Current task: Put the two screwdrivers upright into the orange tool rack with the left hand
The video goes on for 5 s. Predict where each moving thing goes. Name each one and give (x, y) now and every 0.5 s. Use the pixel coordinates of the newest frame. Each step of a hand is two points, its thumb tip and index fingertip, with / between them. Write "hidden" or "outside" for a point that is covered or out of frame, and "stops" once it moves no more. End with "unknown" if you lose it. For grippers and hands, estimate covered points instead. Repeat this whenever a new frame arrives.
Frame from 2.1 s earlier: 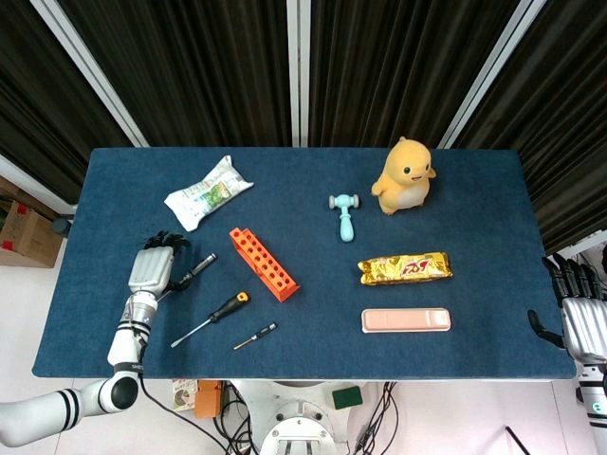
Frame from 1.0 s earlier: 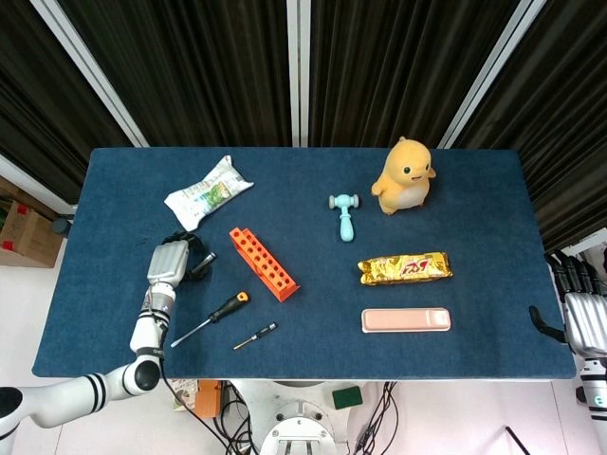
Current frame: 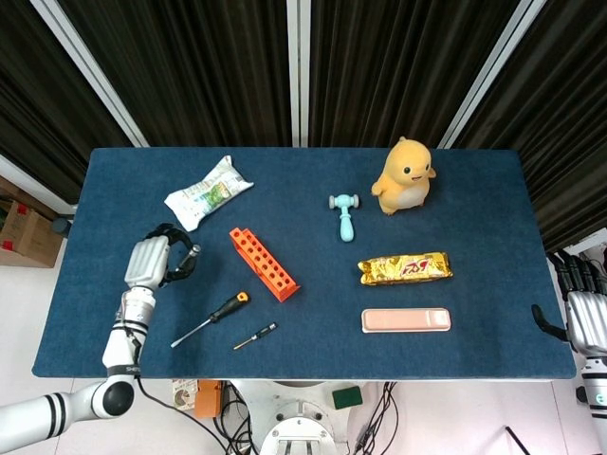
black screwdriver with silver cap: (184, 264) (197, 235) (208, 222) (220, 224) (222, 222) (224, 226) (233, 235) (237, 238) stops
left robot hand: (193, 260)/(190, 247) (193, 238)/(193, 227) (200, 221)/(199, 208) (216, 224)/(216, 211) (218, 221)/(218, 209) (221, 226)/(221, 212) (230, 235)/(232, 221) (235, 238)/(237, 224) (237, 239)/(239, 226) stops
right robot hand: (535, 305)/(549, 253) (538, 304)/(555, 253) (541, 301)/(560, 250) (543, 301)/(563, 249) stops

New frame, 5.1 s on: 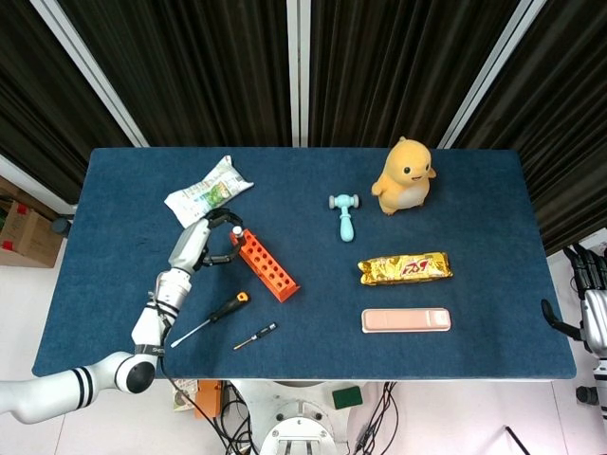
black screwdriver with orange cap: (215, 317) (215, 317) (215, 317) (215, 317) (215, 317) (215, 317) (215, 316) (212, 312) (200, 296) (198, 284) (217, 271)
left robot hand: (239, 243)/(242, 227) (225, 247)/(225, 211) (190, 270)/(186, 231) (189, 296)/(185, 261) (218, 318)/(212, 280) (230, 314)/(227, 288) (233, 313)/(231, 295) (229, 310)/(228, 293) (209, 297)/(208, 278) (198, 285)/(197, 270) (214, 272)/(214, 258)
right robot hand: (544, 300)/(565, 248) (550, 298)/(574, 247) (559, 296)/(587, 244) (560, 296)/(588, 243) (556, 298)/(582, 245) (554, 298)/(580, 246) (553, 298)/(578, 246) (552, 298)/(576, 246) (550, 299)/(574, 246) stops

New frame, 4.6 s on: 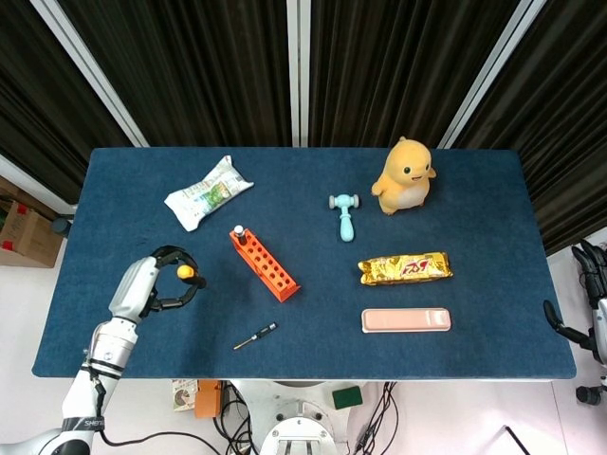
black screwdriver with orange cap: (198, 282) (222, 268) (243, 258) (256, 258) (260, 263) (263, 269) (268, 274) stops
left robot hand: (197, 283)/(196, 269) (218, 270)/(219, 256) (238, 259)/(240, 245) (253, 259)/(255, 243) (257, 264)/(260, 247) (260, 270)/(263, 254) (267, 276)/(270, 260) (271, 279)/(274, 262) (273, 282)/(277, 264) (273, 284)/(278, 267) (273, 286)/(282, 266)

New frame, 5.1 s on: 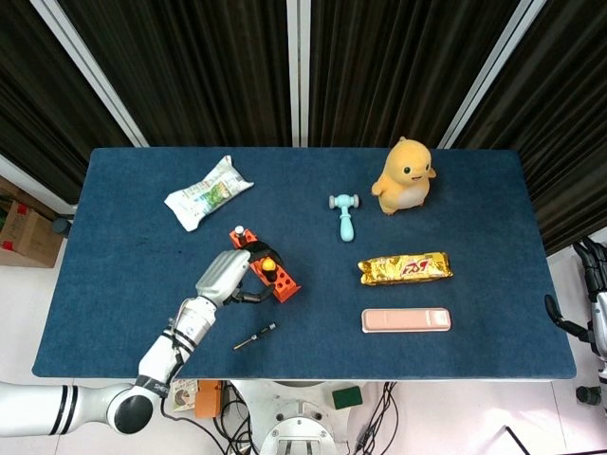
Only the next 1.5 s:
left robot hand: (273, 286)/(283, 265) (209, 299)/(208, 263) (144, 313)/(134, 261) (93, 323)/(74, 260)
right robot hand: (547, 295)/(575, 244) (544, 300)/(567, 248) (541, 304)/(560, 252) (539, 308)/(554, 255)

